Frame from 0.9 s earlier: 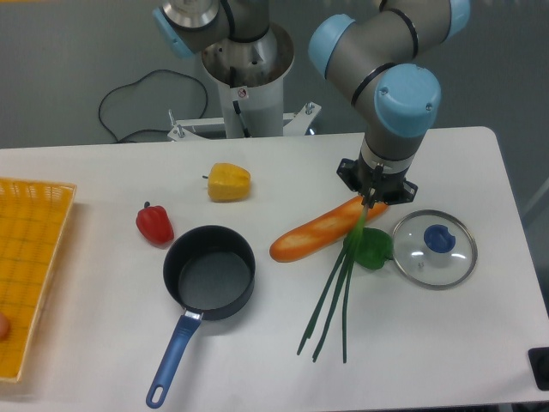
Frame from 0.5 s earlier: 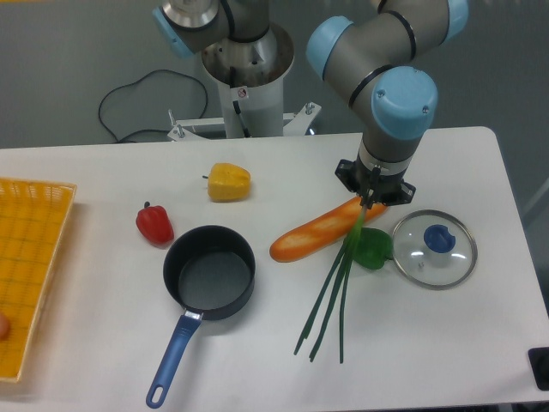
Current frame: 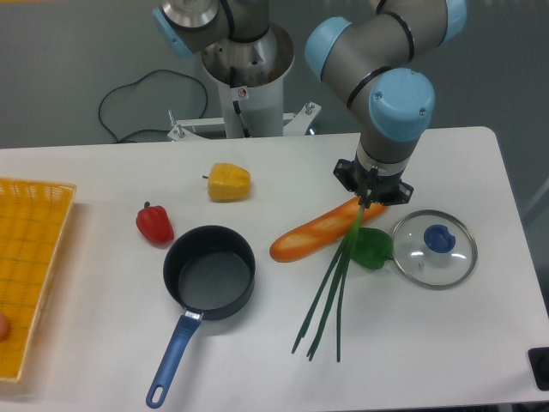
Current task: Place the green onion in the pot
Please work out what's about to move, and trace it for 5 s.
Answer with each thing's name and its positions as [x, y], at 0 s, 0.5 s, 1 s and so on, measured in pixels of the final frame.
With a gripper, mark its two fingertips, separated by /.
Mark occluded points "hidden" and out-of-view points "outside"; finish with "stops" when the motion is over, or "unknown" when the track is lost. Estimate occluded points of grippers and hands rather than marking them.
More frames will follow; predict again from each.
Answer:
green onion: [341, 263] [321, 257] [292, 246] [252, 230] [238, 219] [233, 223] [234, 226] [232, 231] [230, 236] [228, 239] [228, 242]
gripper: [369, 203]/[362, 200] [358, 201]/[351, 197] [335, 192]/[328, 188] [301, 173]/[295, 169] [291, 164]/[286, 159] [283, 172]/[277, 167] [286, 167]/[281, 162] [281, 174]/[275, 169] [275, 185]/[269, 180] [270, 195]/[263, 190] [266, 202]/[260, 197]

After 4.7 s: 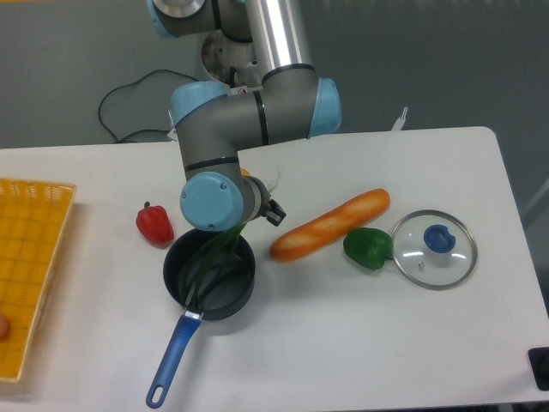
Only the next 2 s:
gripper: [267, 200]/[261, 195] [268, 201]/[260, 195] [280, 212]/[244, 184] [286, 211]/[248, 184] [297, 233]/[255, 208]

